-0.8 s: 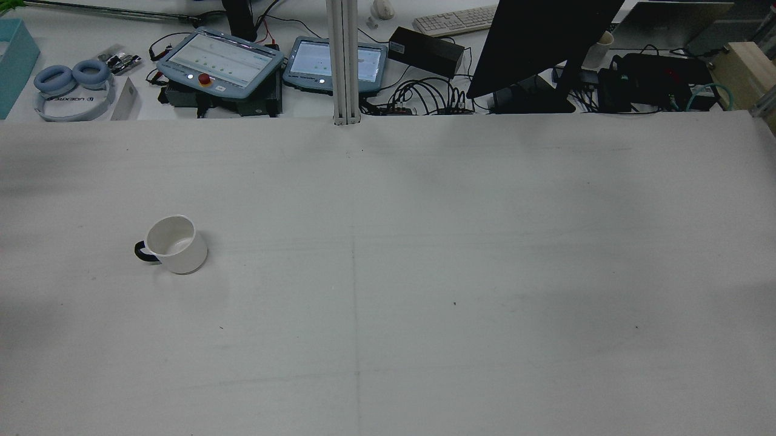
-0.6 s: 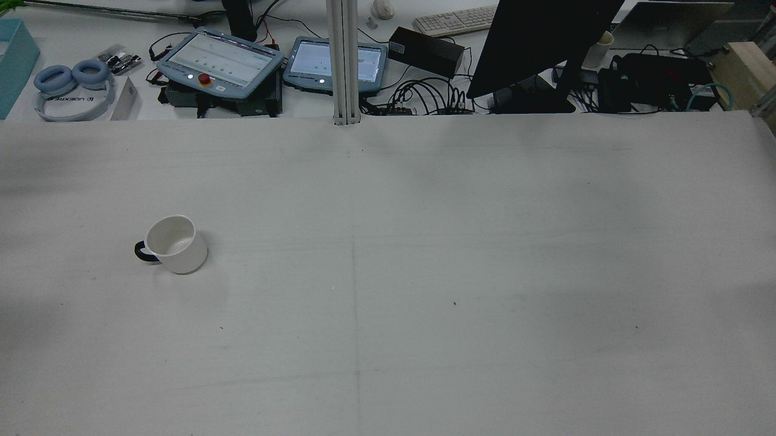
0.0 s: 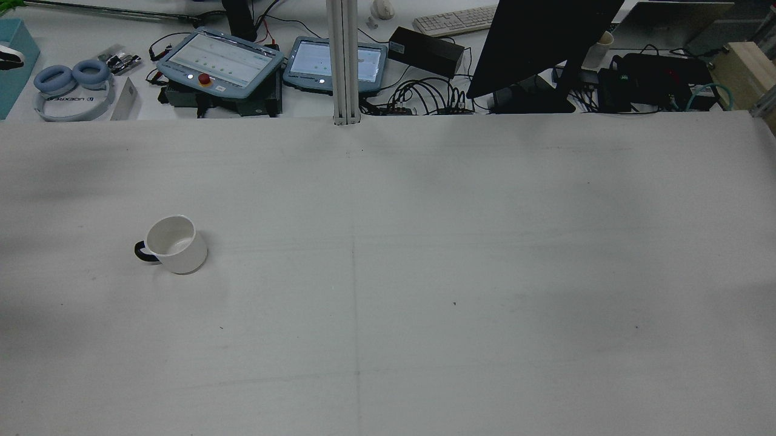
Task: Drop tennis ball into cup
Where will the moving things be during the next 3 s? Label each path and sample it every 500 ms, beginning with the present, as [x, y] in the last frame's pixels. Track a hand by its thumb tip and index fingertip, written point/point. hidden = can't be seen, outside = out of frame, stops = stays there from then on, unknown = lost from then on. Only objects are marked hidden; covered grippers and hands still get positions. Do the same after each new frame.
yellow tennis ball: hidden [114, 151] [132, 171] [151, 197] [159, 214] [166, 226] [173, 239]
robot hand: outside [127, 168]/[150, 96] [145, 187]/[170, 118] [167, 213]/[190, 140] [140, 206]/[165, 136] [82, 175]/[116, 120] [23, 145]/[68, 105]

